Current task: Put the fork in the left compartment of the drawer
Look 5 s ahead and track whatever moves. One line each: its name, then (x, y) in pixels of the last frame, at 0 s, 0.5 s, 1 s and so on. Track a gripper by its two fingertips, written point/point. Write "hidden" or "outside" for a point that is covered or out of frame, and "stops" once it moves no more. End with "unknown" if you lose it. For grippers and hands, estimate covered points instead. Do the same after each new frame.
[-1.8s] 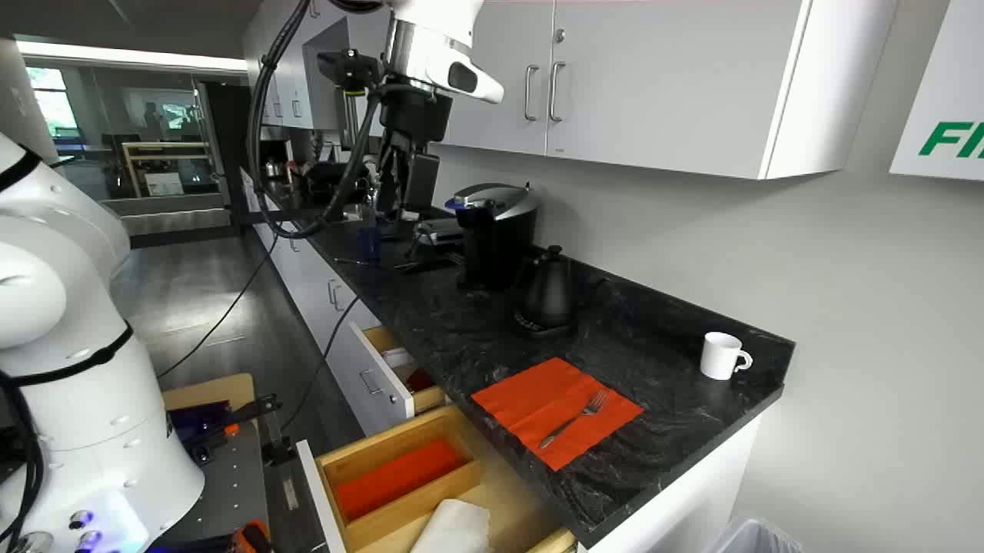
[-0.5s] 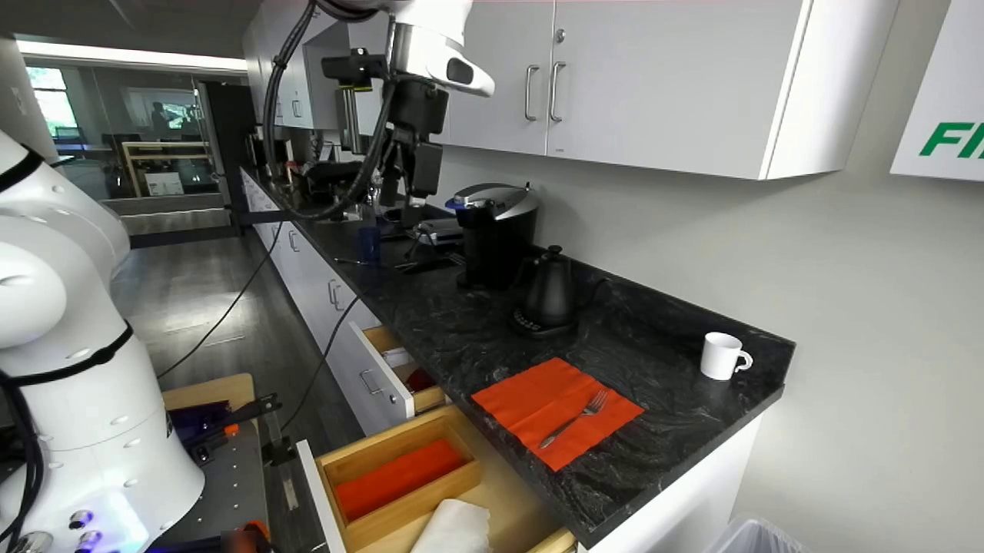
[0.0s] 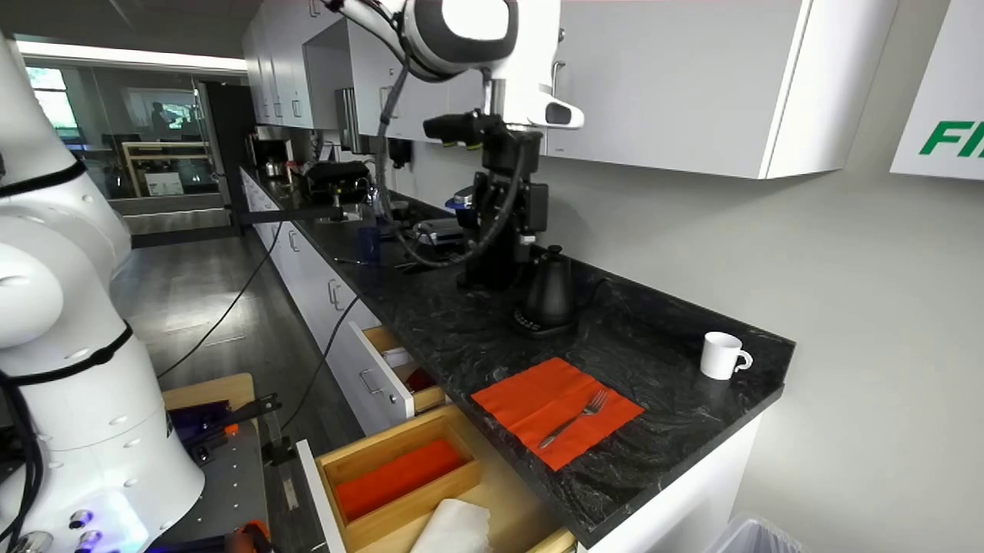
gripper: (518, 258)/(485, 243) (568, 320)/(532, 301) (556, 351)/(522, 329) (555, 382)/(522, 358) (553, 394)/(520, 369) (559, 399)/(527, 374) (589, 422)/(555, 397) (596, 437)/(561, 412) (601, 437)/(566, 413) (599, 433)/(567, 411) (587, 430)/(571, 419)

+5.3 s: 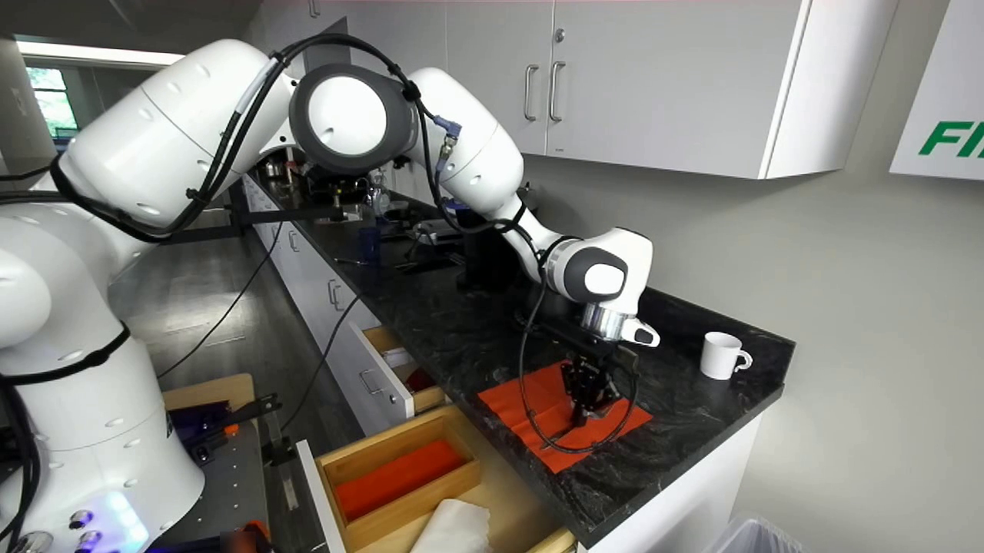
silver fork: (575, 424) (580, 422) (574, 416) (554, 404) (542, 394) (519, 393) (479, 396) (419, 403) (391, 415) (394, 425) (393, 434)
gripper: (581, 426)/(578, 424) (584, 427)/(582, 425) (586, 416)/(583, 414) (560, 406)/(558, 404) (552, 396)/(550, 395) (527, 393)/(526, 392) (477, 399)/(476, 397) (401, 406)/(400, 404) (380, 422)/(379, 420) (392, 432)/(391, 430) (388, 443)/(387, 441)

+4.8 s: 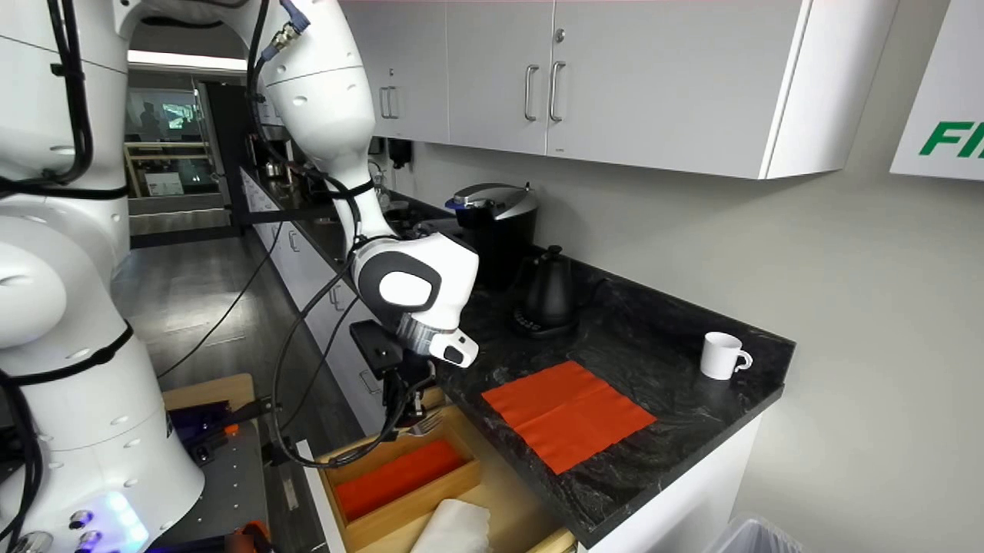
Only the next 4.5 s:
silver fork: (395, 430) (391, 439) (401, 436) (411, 432) (416, 447) (419, 463) (423, 478) hidden hidden hidden
gripper: (391, 439)/(390, 437) (389, 446)/(388, 444) (396, 444)/(395, 442) (415, 435)/(413, 433) (427, 435)/(426, 433) (427, 439)/(426, 437) (426, 443)/(422, 438) (429, 449)/(415, 428) stops

